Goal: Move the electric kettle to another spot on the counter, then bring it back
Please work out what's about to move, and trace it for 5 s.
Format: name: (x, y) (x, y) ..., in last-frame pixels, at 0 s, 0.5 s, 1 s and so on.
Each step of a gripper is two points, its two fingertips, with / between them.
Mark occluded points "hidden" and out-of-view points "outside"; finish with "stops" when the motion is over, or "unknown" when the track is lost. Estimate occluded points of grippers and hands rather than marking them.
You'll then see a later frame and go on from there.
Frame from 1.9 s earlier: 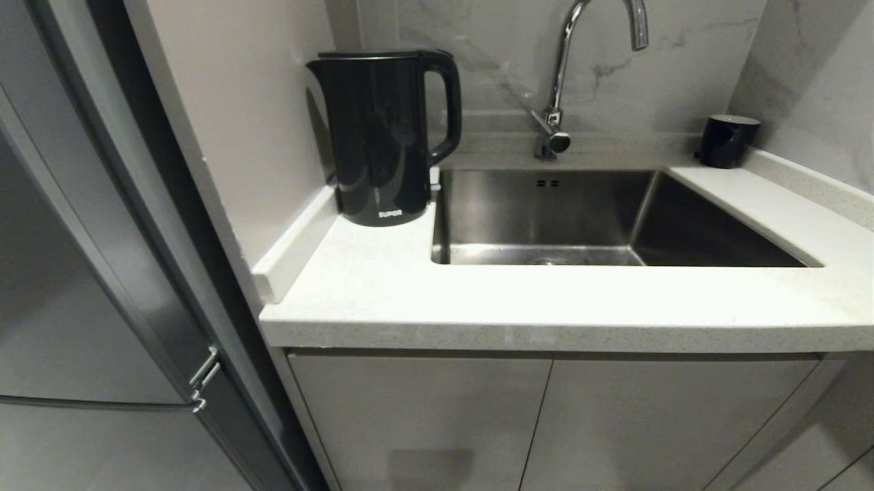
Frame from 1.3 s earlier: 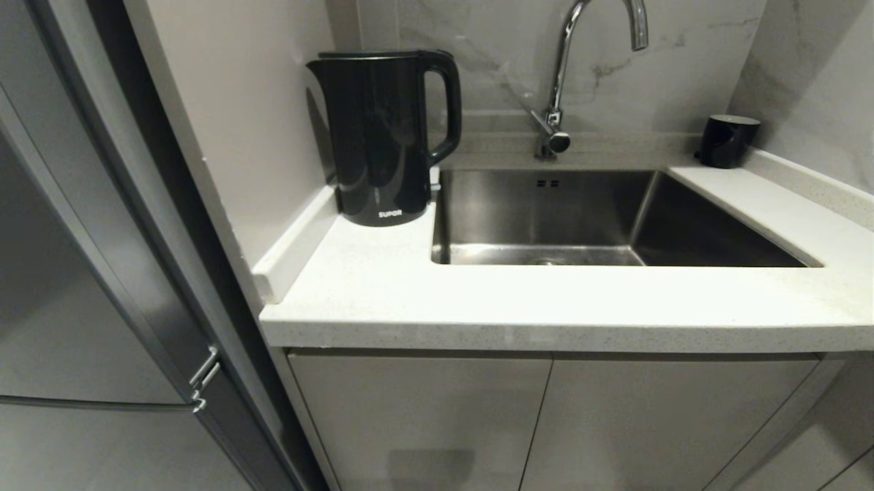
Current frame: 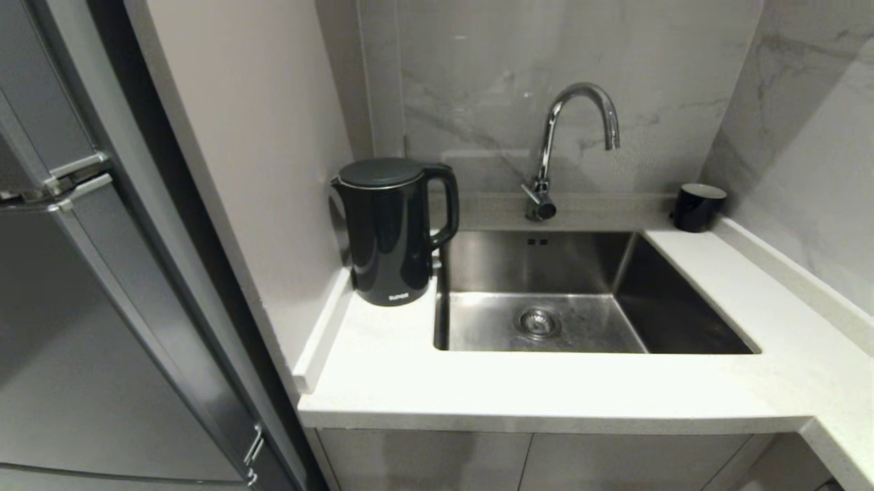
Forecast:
black electric kettle: (393, 230) (396, 259) (398, 279) (399, 290) (400, 297) (400, 301) (400, 301) (397, 302) (329, 315) (195, 352) (115, 384)

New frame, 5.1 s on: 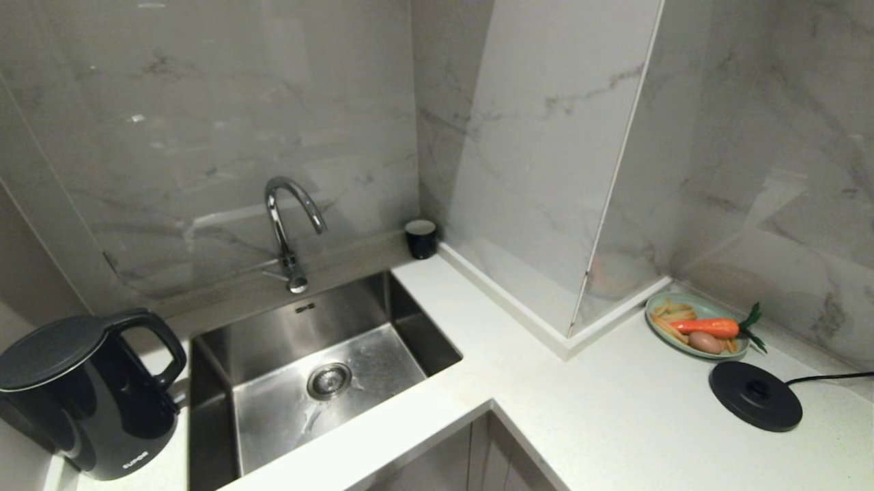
robot's left gripper: outside outside (5, 398)/(8, 398) (146, 323)/(149, 322) (176, 359)/(200, 350) (156, 365)/(212, 344) (159, 346)/(223, 325) (152, 348)/(220, 327) (151, 343)/(218, 320) (142, 336)/(208, 312) (146, 330)/(212, 307)

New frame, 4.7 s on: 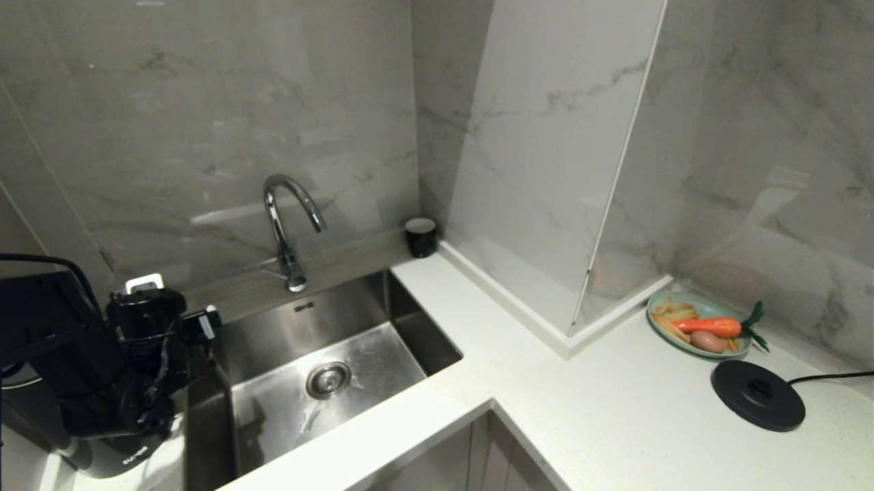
black electric kettle: (93, 393) (93, 393) (93, 393) (93, 393) (93, 393) (93, 391) (98, 381) (105, 367) (126, 362) (157, 348) (180, 340)
robot's left gripper: (142, 331)/(208, 308) (152, 325)/(217, 303) (149, 321)/(214, 300) (143, 319)/(208, 298) (141, 319)/(207, 297) (140, 318)/(206, 296) (156, 307)/(188, 297) (164, 305)/(180, 300) (187, 292)/(203, 288) (218, 289)/(234, 286) (243, 291)/(259, 290)

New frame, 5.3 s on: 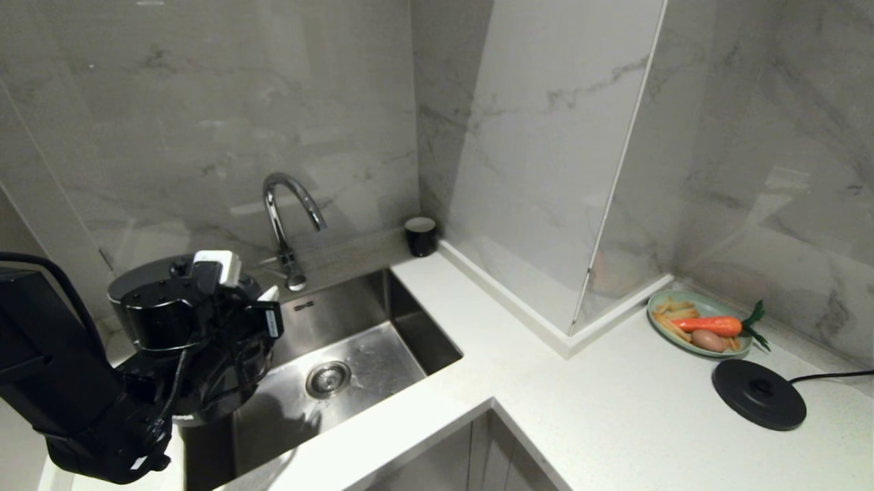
black electric kettle: (190, 337) (192, 335) (194, 334) (193, 333) (191, 331) (186, 329) (180, 328) (174, 332) (178, 331) (164, 345) (155, 378)
robot's left gripper: (253, 287)/(269, 286) (258, 284)/(273, 284) (257, 283)/(273, 283) (256, 280)/(272, 280) (256, 280)/(272, 280) (248, 277)/(265, 277) (245, 275)/(262, 274) (247, 274)/(263, 273) (244, 272)/(260, 271) (238, 281)/(255, 280) (212, 313)/(230, 311)

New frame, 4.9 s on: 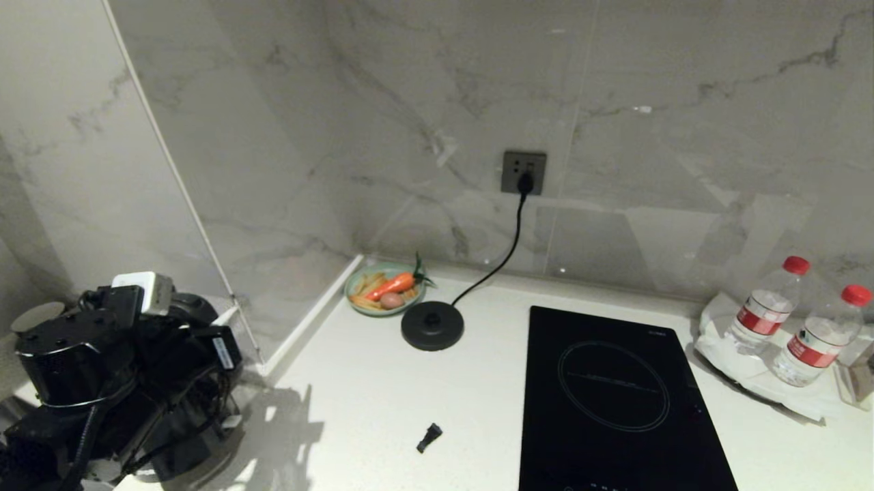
black electric kettle: (148, 372) (180, 388) (227, 380) (267, 365) (287, 346) (302, 334) (294, 330) (296, 322) (302, 313) (308, 305) (318, 299)
robot's left gripper: (219, 309)/(237, 307) (233, 341)/(252, 342) (281, 326)/(299, 327) (331, 311)/(349, 314) (347, 290)/(364, 292) (352, 282)/(369, 283) (352, 268)/(369, 269) (356, 269)/(373, 271) (357, 270)/(374, 271) (360, 253)/(376, 253) (386, 232)/(401, 231)

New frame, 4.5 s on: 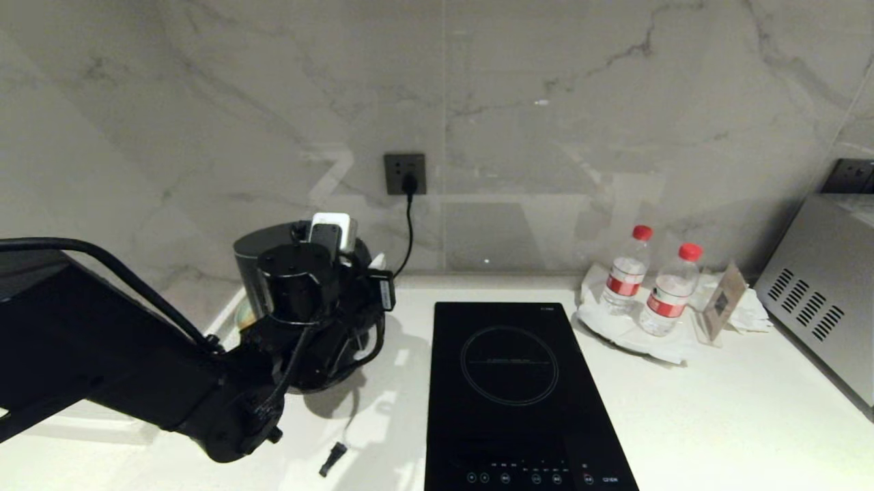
black electric kettle: (309, 304) (318, 298) (328, 292) (335, 288) (328, 291) (325, 294) stops
robot's left gripper: (361, 252)/(377, 252) (387, 230)/(402, 230) (386, 238)/(399, 238) (377, 241)/(389, 240) (368, 244)/(380, 243) (367, 259)/(379, 259) (366, 263)/(385, 262) (357, 262)/(398, 262) (341, 283)/(393, 284) (318, 305)/(378, 310) (321, 300)/(358, 303)

